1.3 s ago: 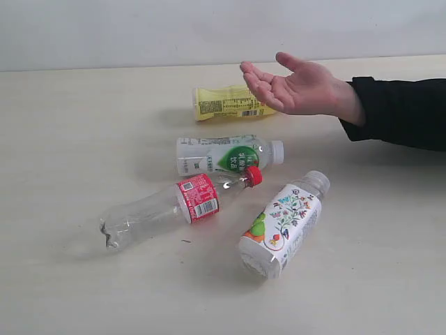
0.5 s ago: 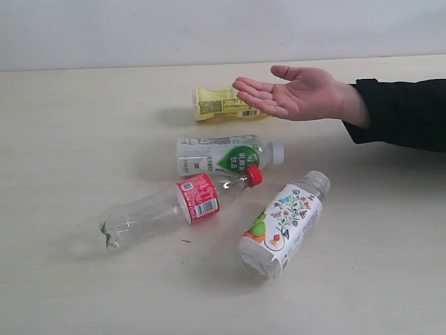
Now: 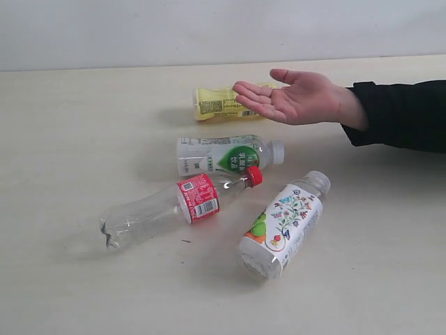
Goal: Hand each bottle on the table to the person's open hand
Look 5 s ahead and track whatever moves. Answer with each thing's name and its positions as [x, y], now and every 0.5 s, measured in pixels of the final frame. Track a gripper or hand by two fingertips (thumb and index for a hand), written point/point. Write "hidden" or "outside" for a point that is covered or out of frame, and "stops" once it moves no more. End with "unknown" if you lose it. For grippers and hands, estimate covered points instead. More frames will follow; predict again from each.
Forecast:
robot's right gripper: outside outside outside outside outside outside [323, 200]/[325, 188] [235, 185]/[223, 147] [177, 211]/[155, 164] [166, 244]/[141, 200] [158, 238]/[145, 211]

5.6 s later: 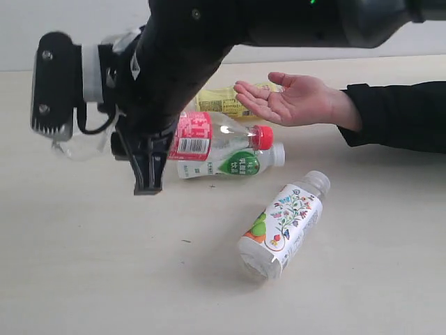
clear cola bottle with red label: [160, 135] [283, 81] [291, 79] [284, 86] [284, 89] [284, 85] [283, 84] hidden hidden hidden hidden
human hand: [270, 76]/[237, 84] [270, 77]/[237, 84] [270, 77]/[238, 83] [271, 77]/[238, 82] [273, 77]/[239, 82] [275, 77]/[239, 82] [276, 77]/[240, 82] outside outside [376, 39]/[361, 57] [280, 54]/[255, 70]
robot's right gripper: [122, 155]/[122, 119] [243, 44]/[271, 27] [268, 14]/[297, 11] [258, 58]/[283, 54] [260, 62]/[290, 59] [257, 58]/[302, 50] outside [225, 7]/outside [201, 61]/[224, 23] [237, 125]/[243, 81] [229, 159]/[230, 118]

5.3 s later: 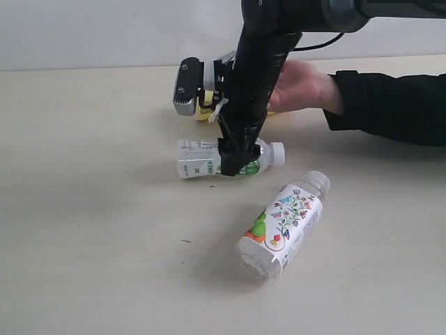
white bottle with green leaf label: [229, 158] [229, 158] [229, 156] [229, 153] [215, 73] [283, 10] [287, 52] [287, 76] [283, 81] [279, 78] [291, 74]
human hand: [268, 64]/[240, 78] [263, 71]/[233, 82] [264, 70]/[233, 80] [264, 69]/[233, 78] [264, 67]/[233, 76] [264, 67]/[233, 75] [264, 67]/[234, 74] [267, 67]/[235, 72] [273, 67]/[236, 69] [279, 69]/[236, 70] [301, 67]/[250, 68]
robot's right gripper: [226, 171]/[227, 132] [218, 178]/[221, 139] [217, 185]/[220, 147] [216, 174]/[219, 146] [195, 95]/[206, 64] outside [270, 14]/[309, 11] [263, 69]/[297, 65] [257, 75]/[290, 76] [247, 71]/[294, 72] [262, 26]/[311, 13]

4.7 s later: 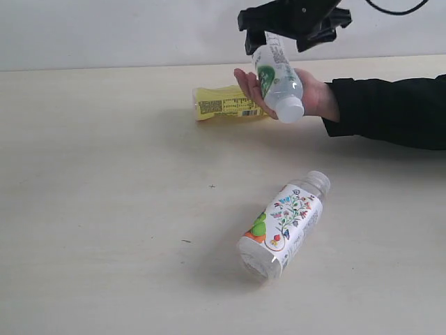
white bottle with green leaf label: [277, 76] [300, 73] hidden hidden hidden hidden hidden hidden hidden hidden hidden
human hand: [282, 70]/[236, 71] [314, 65]/[259, 66] outside outside outside outside outside [277, 66]/[246, 80] [263, 79]/[233, 87] [260, 85]/[231, 93] [261, 85]/[231, 94]
robot's left gripper: outside outside outside outside outside outside outside outside outside [221, 157]/[227, 163] [255, 180]/[296, 221]
robot's right gripper: [249, 50]/[297, 49] [274, 17]/[320, 2] [294, 2]/[294, 2] [378, 72]/[378, 72] [393, 95]/[394, 94] [443, 111]/[443, 111] [436, 184]/[437, 184] stops

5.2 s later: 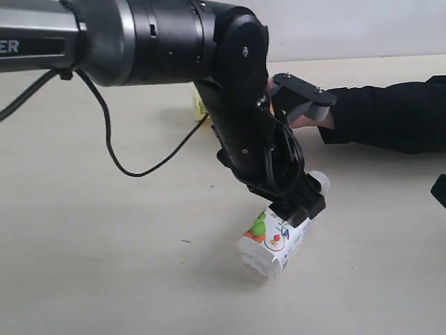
bottle with floral label: [284, 225] [283, 224] [280, 222] [292, 146] [306, 65] [288, 82] [276, 88] [272, 88] [293, 82] hidden hidden
human hand: [261, 85]/[231, 94] [261, 85]/[231, 94] [261, 85]/[231, 94] [261, 85]/[231, 91] [261, 83]/[231, 88] [263, 82]/[231, 86] [265, 82]/[230, 89] [269, 80]/[227, 91] [305, 68]/[263, 68] outside [320, 122]/[302, 143]
robot's left gripper: [265, 193]/[306, 235] [273, 208]/[314, 247] [272, 219]/[303, 251] [284, 150]/[316, 183] [291, 44]/[339, 41] [279, 94]/[313, 73] [274, 102]/[306, 82] [264, 99]/[317, 73] [215, 53]/[271, 62] [186, 56]/[217, 100] [201, 50]/[219, 100]

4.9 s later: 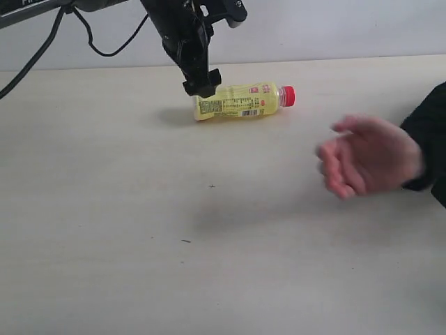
yellow bottle with red cap: [242, 101] [242, 101] [242, 101] [242, 101] [241, 102] [232, 95] [201, 85] [197, 93] [204, 110] [207, 122] [206, 125]
human hand: [334, 126]/[319, 150] [263, 106]/[233, 112] [263, 106]/[233, 112] [262, 108]/[233, 113] [262, 109]/[233, 115] [261, 111]/[232, 118] stops
robot's left gripper: [201, 47]/[219, 97] [206, 68]/[219, 117] [217, 79]/[226, 128] [222, 85]/[231, 133] [220, 98]/[226, 128] [216, 93]/[224, 124] [198, 52]/[217, 80] [188, 74]/[207, 101] [192, 96]/[210, 121] [186, 120]/[203, 144] [186, 127]/[203, 150]

